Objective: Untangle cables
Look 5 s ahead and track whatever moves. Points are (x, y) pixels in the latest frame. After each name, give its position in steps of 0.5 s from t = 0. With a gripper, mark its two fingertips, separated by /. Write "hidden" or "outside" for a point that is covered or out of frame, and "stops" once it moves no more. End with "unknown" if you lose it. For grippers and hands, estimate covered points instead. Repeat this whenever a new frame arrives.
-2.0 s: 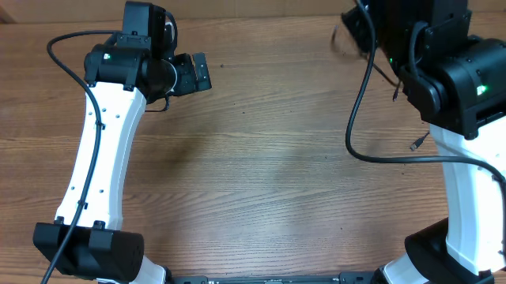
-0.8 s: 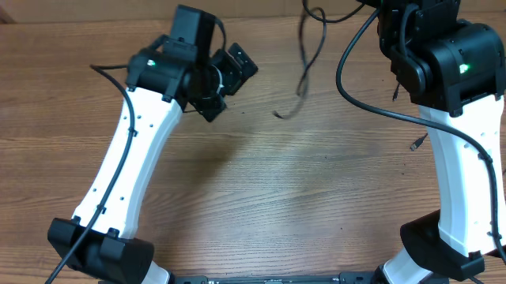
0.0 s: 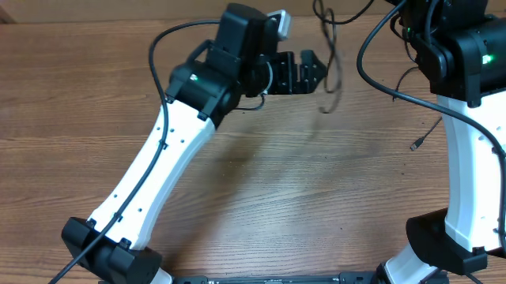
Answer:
black cable with silver plug: (334, 43) (334, 54) (332, 58) (330, 59) (286, 58) (274, 91) (294, 106) (302, 112) (305, 125) (346, 106) (397, 100)
robot's left gripper: (287, 72)/(326, 70) (297, 65)/(340, 62) (317, 69)/(318, 69) (267, 62)/(268, 62) (240, 56)/(241, 55) (248, 60)/(249, 60) (269, 61)/(270, 62) (281, 67)/(282, 67) (272, 69)/(278, 71) (248, 68)/(286, 84) (234, 71)/(274, 86)
robot's right gripper: outside outside outside outside outside (401, 18)/(448, 7) (335, 82)/(350, 37) (297, 94)/(300, 68) (297, 72)/(297, 72) (379, 20)/(379, 20) (446, 18)/(446, 18)

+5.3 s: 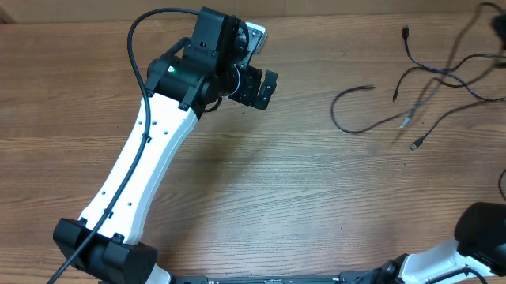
black cable with silver plug: (427, 96) (448, 123) (443, 120) (433, 109) (425, 99) stops
robot's left gripper: (234, 71)/(273, 86) (234, 71)/(273, 86) (234, 71)/(273, 86) (234, 71)/(273, 86) (234, 71)/(273, 86) (234, 71)/(273, 86) (234, 71)/(273, 86) (234, 71)/(273, 86) (227, 80)/(267, 94) (214, 90)/(255, 108) (186, 118)/(229, 134)
robot's right gripper: outside outside outside outside (465, 21)/(497, 35) (371, 31)/(401, 34) (365, 32)/(395, 34) stops

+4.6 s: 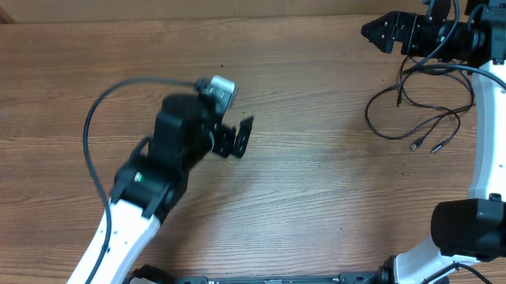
robot's left gripper: (208, 100)/(249, 118) (183, 122)/(226, 139) (169, 148)/(210, 163) (168, 161)/(207, 172) (159, 164)/(200, 173) (147, 163)/(190, 170) stops

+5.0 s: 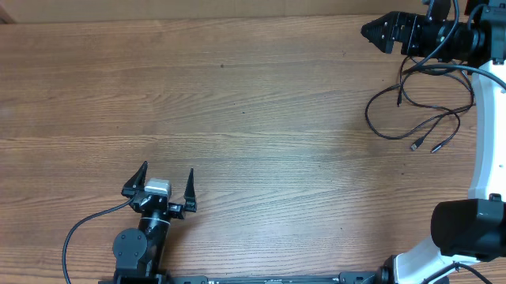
robot's right gripper: (365, 32)/(395, 34) (364, 45)/(401, 47) (356, 79)/(395, 74) (346, 120)/(383, 112) (345, 153)/(382, 144) (348, 159)/(387, 148) (351, 166)/(391, 156) (359, 161)/(401, 154) (367, 158)/(408, 157) stops

